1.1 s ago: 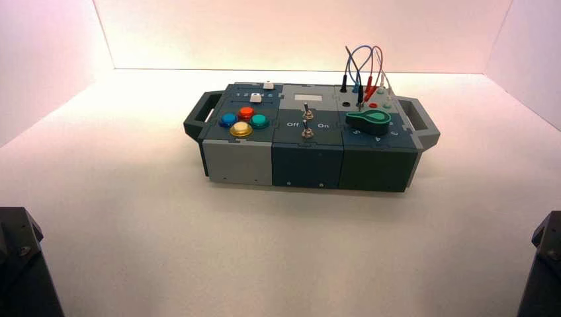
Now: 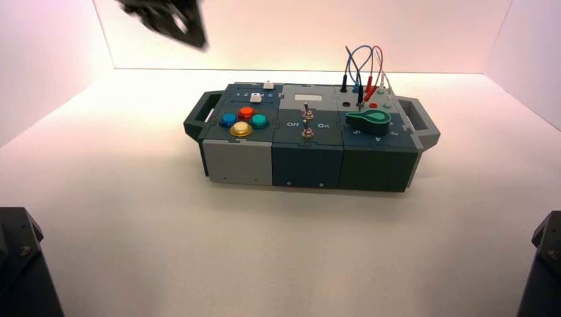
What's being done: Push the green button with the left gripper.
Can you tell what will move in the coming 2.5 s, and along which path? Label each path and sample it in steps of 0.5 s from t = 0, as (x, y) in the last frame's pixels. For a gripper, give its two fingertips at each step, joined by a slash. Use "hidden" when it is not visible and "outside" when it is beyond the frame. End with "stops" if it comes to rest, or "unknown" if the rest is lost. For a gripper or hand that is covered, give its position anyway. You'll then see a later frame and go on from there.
left gripper: (202, 49)/(205, 48) (234, 88)/(237, 88) (253, 106)/(257, 105) (259, 111)/(262, 111) (257, 121)/(261, 120) (247, 126)/(251, 125)

